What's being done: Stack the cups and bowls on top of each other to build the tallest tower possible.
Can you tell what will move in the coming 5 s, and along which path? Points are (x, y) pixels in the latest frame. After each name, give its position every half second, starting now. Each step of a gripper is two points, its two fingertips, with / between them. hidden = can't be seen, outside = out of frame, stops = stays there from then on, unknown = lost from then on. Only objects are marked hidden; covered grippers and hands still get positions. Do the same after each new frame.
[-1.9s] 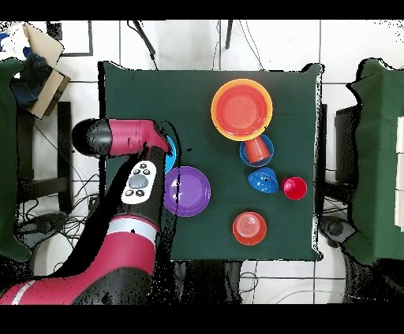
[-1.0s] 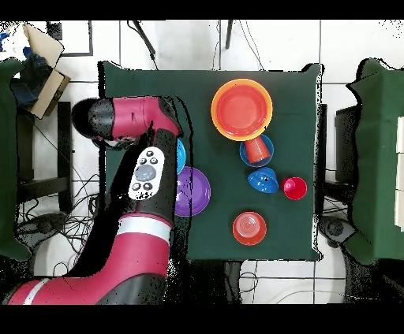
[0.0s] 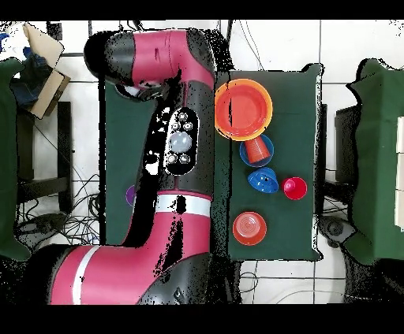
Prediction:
light blue bowl: hidden hidden hidden (225, 96) (231, 98) (250, 102) (257, 106) (248, 108) (242, 108) (238, 107) (241, 111)
gripper: (172, 90)/(172, 90) (179, 81)/(179, 81) (197, 63)/(197, 63) (208, 71)/(208, 71) (218, 80)/(218, 80) (237, 83)/(237, 83) (245, 86)/(245, 86) (231, 88)/(231, 88) (224, 88)/(224, 88) (222, 86)/(231, 92) (222, 84)/(233, 91)

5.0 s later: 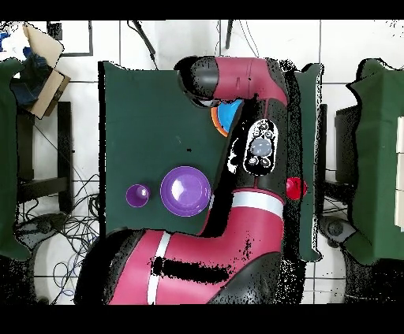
gripper: (222, 84)/(233, 91) (220, 82)/(231, 89) (205, 78)/(217, 86) (192, 89)/(204, 97) (171, 112)/(183, 119) (157, 134)/(169, 139) (165, 144)/(176, 149) (178, 154)/(188, 159) (181, 157)/(191, 163) (179, 153)/(189, 159) (177, 140)/(187, 149)

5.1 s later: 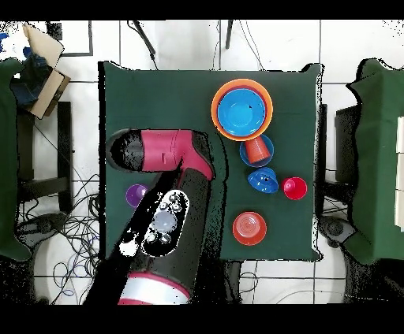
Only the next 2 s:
gripper: (177, 139)/(187, 148) (178, 130)/(189, 140) (185, 130)/(196, 140) (204, 149)/(215, 159) (213, 158)/(223, 168)

